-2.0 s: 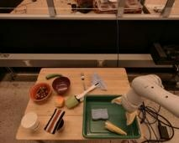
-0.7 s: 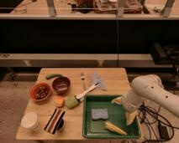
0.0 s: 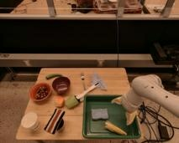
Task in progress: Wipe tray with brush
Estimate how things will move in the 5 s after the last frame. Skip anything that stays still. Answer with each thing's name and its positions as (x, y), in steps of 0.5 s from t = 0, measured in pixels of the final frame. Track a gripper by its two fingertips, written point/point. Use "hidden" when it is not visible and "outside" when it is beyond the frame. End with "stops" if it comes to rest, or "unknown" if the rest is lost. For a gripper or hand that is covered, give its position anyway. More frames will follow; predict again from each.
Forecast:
robot's right gripper: (127, 122)/(113, 102) (127, 121)/(113, 102) (121, 108)/(108, 91) (118, 100)/(106, 84) (117, 99)/(105, 83) (109, 89)/(97, 75) (103, 88)/(89, 78) (99, 90)/(86, 80) (96, 91)/(84, 84) (92, 91)/(87, 88) (91, 88)/(90, 88)

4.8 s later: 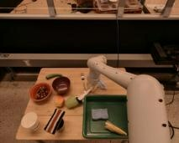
white dish brush: (87, 93) (88, 91) (97, 87) (102, 89) (108, 92) (114, 94) (116, 103) (120, 112) (127, 114) (126, 105) (118, 103)
light green cup: (72, 102) (72, 104) (72, 107) (71, 111) (70, 115) (69, 119) (68, 118) stops
blue-grey sponge: (100, 114) (100, 114) (100, 114) (99, 116) (99, 117) (99, 119) (99, 119) (99, 119) (100, 118) (100, 118) (98, 119)
robot's right gripper: (90, 89)/(89, 88) (93, 85)/(92, 84) (102, 80)/(101, 79) (109, 82)/(108, 81) (120, 84)/(119, 83) (120, 89)/(120, 88) (123, 95)/(122, 94) (126, 105)/(125, 104) (138, 110)/(137, 109) (137, 101)/(136, 100) (124, 98)/(123, 97)

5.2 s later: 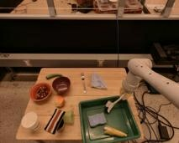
white dish brush: (115, 103) (124, 106) (129, 105) (122, 101) (118, 103) (117, 107) (119, 111) (126, 111) (122, 105) (118, 102) (115, 108)
robot's right gripper: (122, 98)/(122, 97) (131, 101)/(131, 100) (141, 103)/(140, 102) (131, 96)/(130, 95) (124, 94)/(123, 93) (126, 102)/(125, 101) (128, 106)/(127, 105) (136, 104)/(136, 103) (130, 96)/(130, 95) (124, 92)/(124, 91) (124, 100)/(123, 99)

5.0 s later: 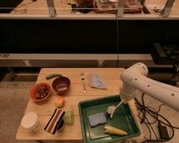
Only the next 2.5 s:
white dish brush: (115, 108) (122, 112) (124, 108) (121, 109) (118, 110) (116, 110)
robot's right gripper: (124, 100)/(123, 99) (130, 104)/(129, 103) (134, 100)/(133, 99) (129, 93)/(128, 92) (125, 94)/(124, 93) (124, 102)/(123, 101)

